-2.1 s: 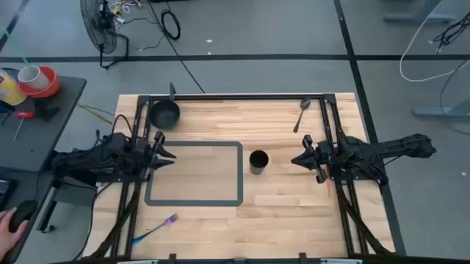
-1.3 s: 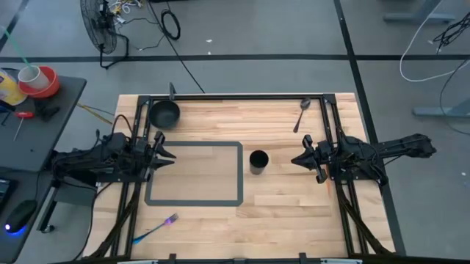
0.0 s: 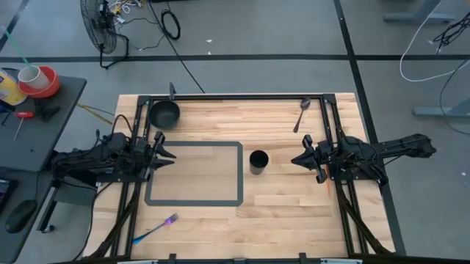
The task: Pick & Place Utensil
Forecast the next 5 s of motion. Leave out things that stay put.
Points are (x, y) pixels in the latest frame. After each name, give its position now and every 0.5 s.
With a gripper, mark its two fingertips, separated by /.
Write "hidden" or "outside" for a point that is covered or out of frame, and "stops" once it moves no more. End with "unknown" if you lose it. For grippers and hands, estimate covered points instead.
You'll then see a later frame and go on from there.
black cup: (258, 162) (258, 162) (258, 162) (258, 162) (258, 162) (258, 162) (258, 162) (258, 162) (257, 162) (255, 163) (250, 158)
robot's right gripper: (292, 162)/(291, 161) (291, 162)/(291, 161) (299, 150)/(299, 149) (299, 134)/(299, 133) (294, 148)/(293, 143) (286, 168)/(282, 148) (277, 171)/(276, 152) (270, 168)/(271, 150) (259, 170)/(259, 152) (251, 173)/(250, 155) (245, 167)/(245, 151)

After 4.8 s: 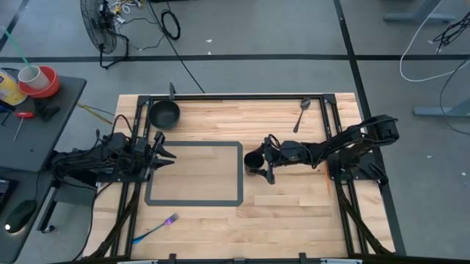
black cup: (253, 164) (244, 150) (235, 139) (230, 141) (227, 143) (226, 144) (226, 145) stops
robot's right gripper: (249, 172)/(248, 155) (235, 151)/(239, 135) (226, 146)/(231, 131) (220, 147)/(225, 133) (221, 149)/(225, 135) (219, 150)/(224, 136) (219, 151)/(224, 137) (220, 154)/(225, 138) (224, 158)/(228, 142) (229, 161)/(232, 144) (245, 162)/(248, 145)

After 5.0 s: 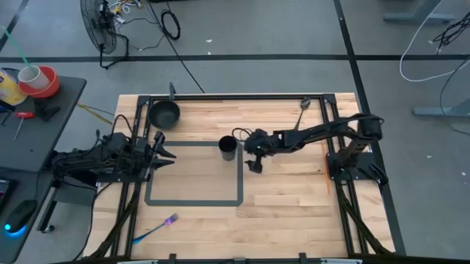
robot's left gripper: (177, 158)/(175, 162) (177, 158)/(175, 162) (176, 157)/(174, 161) (177, 150)/(176, 154) (175, 128)/(175, 132) (184, 111)/(190, 117) (175, 112)/(182, 117) (171, 113)/(179, 117) (170, 117)/(178, 121) (173, 122)/(179, 124) (174, 123)/(178, 125)
robot's right gripper: (245, 162)/(248, 145) (249, 153)/(252, 135) (246, 151)/(249, 132) (243, 139)/(248, 120) (242, 150)/(245, 130) (243, 163)/(243, 142) stops

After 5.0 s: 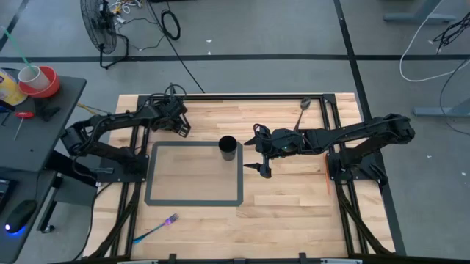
black bowl: (164, 114) (164, 114) (164, 116) (163, 120) (173, 129) (186, 147) (192, 159) (195, 163) stops
robot's left gripper: (174, 123)/(178, 125) (175, 124)/(176, 125) (176, 126)/(177, 126) (176, 129)/(176, 130) (183, 143)/(183, 143) (192, 164)/(192, 164) (196, 177)/(196, 178) (196, 181)/(196, 182) (197, 183)/(197, 183) (195, 185)/(195, 185) (193, 183)/(193, 188)

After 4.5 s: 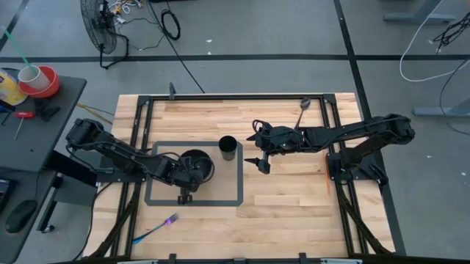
dark metal spoon: (302, 114) (302, 114) (302, 114) (302, 114) (302, 114) (302, 114) (302, 114) (300, 114) (295, 117) (287, 139) (283, 154)
robot's left gripper: (195, 185)/(195, 185) (193, 183)/(193, 188) (200, 169)/(201, 176) (198, 147)/(201, 153) stops
robot's right gripper: (244, 160)/(246, 140) (244, 160)/(246, 141) (246, 159)/(250, 140) (263, 135)/(277, 126) (283, 113)/(299, 113) (292, 118)/(302, 119) (294, 120)/(302, 122) (294, 125)/(298, 125) (291, 130)/(293, 130) (284, 146)/(286, 146) (286, 165)/(287, 164)

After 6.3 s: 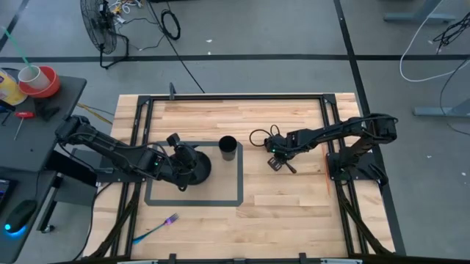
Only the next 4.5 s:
dark metal spoon: (283, 160) (283, 160) (285, 167) (268, 171) (251, 174) (237, 176) (234, 175) (231, 174) (228, 173) hidden
robot's left gripper: (199, 146)/(202, 151) (199, 145)/(202, 151) (196, 146)/(199, 152) (190, 150)/(193, 156) (200, 175)/(200, 182) (216, 169)/(218, 176) (222, 165)/(223, 173) (225, 171)/(225, 172) (217, 171)/(217, 171) (195, 165)/(195, 165)
robot's right gripper: (279, 159)/(282, 156) (279, 159)/(279, 158) (279, 163)/(280, 162) (254, 177)/(254, 176) (234, 172)/(234, 171) (229, 175)/(230, 174) (225, 176)/(226, 176) (224, 175)/(225, 174) (226, 175)/(228, 170) (229, 178)/(230, 168)

